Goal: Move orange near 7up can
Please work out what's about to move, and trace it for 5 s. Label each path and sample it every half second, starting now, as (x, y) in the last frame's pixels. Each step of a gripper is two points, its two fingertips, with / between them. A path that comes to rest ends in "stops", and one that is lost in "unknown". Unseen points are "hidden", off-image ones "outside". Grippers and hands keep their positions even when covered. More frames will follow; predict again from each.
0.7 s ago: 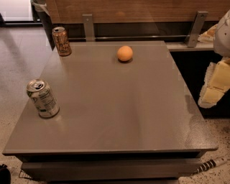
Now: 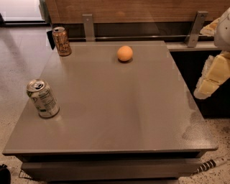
robot gripper: (198, 96)/(201, 32) (182, 87)/(197, 32) (165, 74)/(188, 25) (154, 64)/(182, 19) (149, 62)/(176, 20) (141, 58)/(167, 21) (132, 57)/(156, 24) (125, 57)/(149, 27) (121, 59)/(144, 31) (114, 62)/(134, 36) (111, 62)/(129, 40)

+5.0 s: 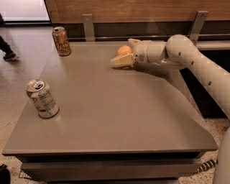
orange: (125, 54) (123, 54) (122, 54) (122, 53) (122, 50) (126, 39) (122, 42) (110, 52) (87, 68) (70, 85) (72, 101)
robot gripper: (111, 62)/(129, 40) (111, 57)/(123, 43) (112, 55)/(120, 44) (112, 54)/(119, 43) (111, 50)/(120, 40) (114, 39)/(124, 29) (109, 42)/(120, 30) (95, 53)/(107, 39) (71, 70)/(83, 53) (52, 88)/(64, 68) (55, 103)/(66, 84)

